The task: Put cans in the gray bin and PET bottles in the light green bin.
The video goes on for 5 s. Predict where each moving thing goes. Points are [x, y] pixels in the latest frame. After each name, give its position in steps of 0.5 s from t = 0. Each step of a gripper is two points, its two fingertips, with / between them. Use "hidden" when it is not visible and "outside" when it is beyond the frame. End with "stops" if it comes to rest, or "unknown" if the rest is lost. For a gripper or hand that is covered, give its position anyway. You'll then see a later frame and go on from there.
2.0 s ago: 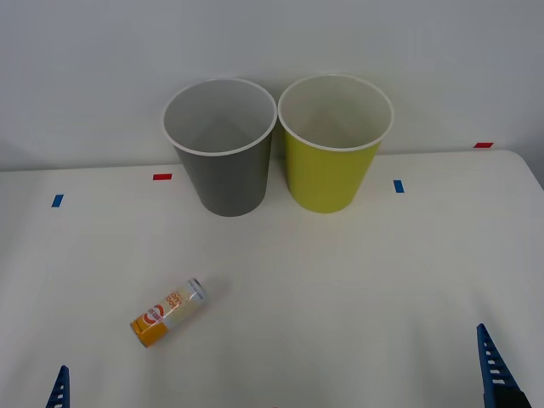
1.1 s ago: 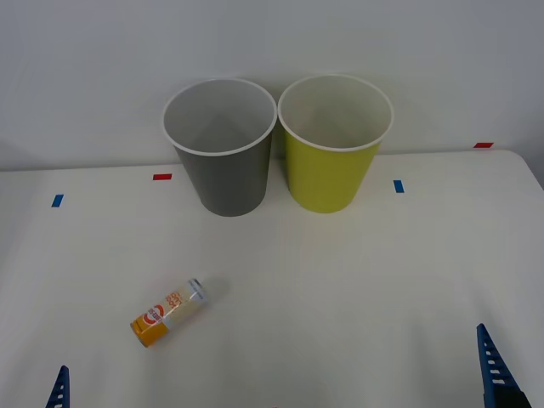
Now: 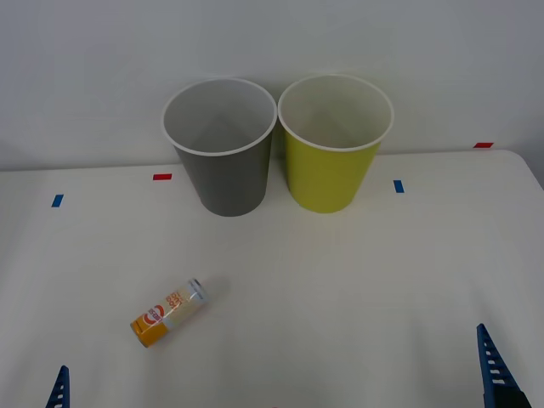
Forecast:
robot's left gripper: [61, 371]/outside [68, 372]/outside [89, 366]/[14, 351] [125, 357]/[65, 324] [142, 356]/[97, 310] [146, 347]/[109, 297] [155, 333]/[123, 282] [167, 330]/[139, 278] [187, 322]/[160, 273] [190, 326]/[162, 280] [198, 325]/[170, 280]

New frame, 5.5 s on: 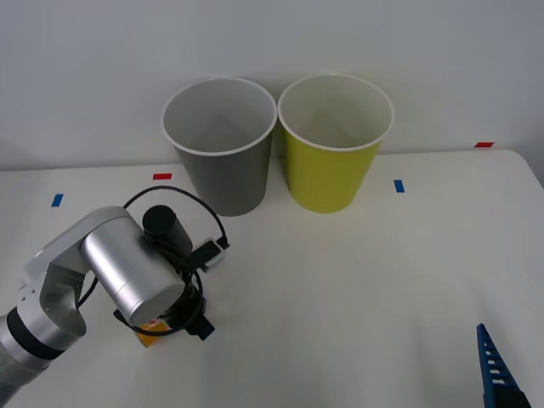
orange and white drink can: [168, 313] [169, 314] [170, 316] [172, 315] [177, 307] [183, 288] [188, 246] [171, 178] [128, 93] [122, 38] [147, 8]
robot's left gripper: [204, 323]/[171, 285] [205, 326]/[171, 289] [207, 327]/[173, 290] [195, 314]/[184, 303] [190, 307]/[189, 306] [202, 279]/[201, 277] [209, 230]/[207, 228] [192, 158]/[189, 157] [143, 65]/[140, 64] [134, 1]/[131, 0] outside

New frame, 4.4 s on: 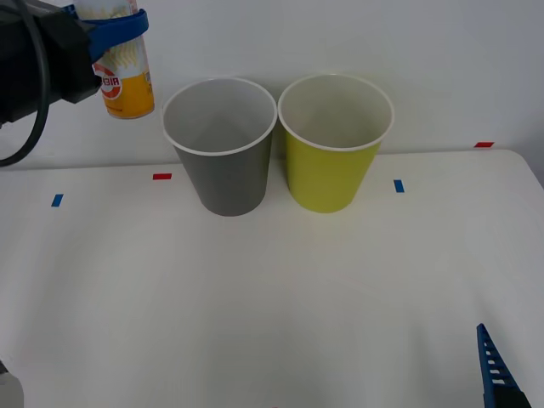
orange and white drink can: [118, 46] [139, 8] [187, 17] [214, 31] [218, 36] [215, 36] hidden hidden hidden hidden hidden
robot's left gripper: [132, 13]/[130, 12] outside outside [227, 0]/outside [226, 9]/[224, 8] [240, 14]/[206, 3] [254, 17]/outside [222, 34]/[161, 15] [176, 84]/[115, 68] [127, 136]/[66, 127] [99, 180]/[34, 176]

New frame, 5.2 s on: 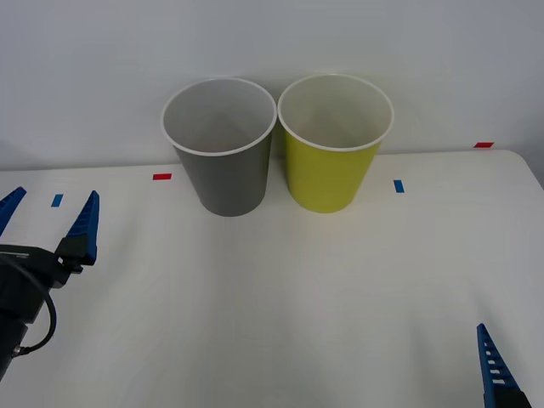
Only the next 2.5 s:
robot's left gripper: [92, 199]/[24, 195] [87, 221]/[13, 217] [82, 276]/[11, 274] [69, 342]/outside [66, 364]/outside [66, 364]/outside

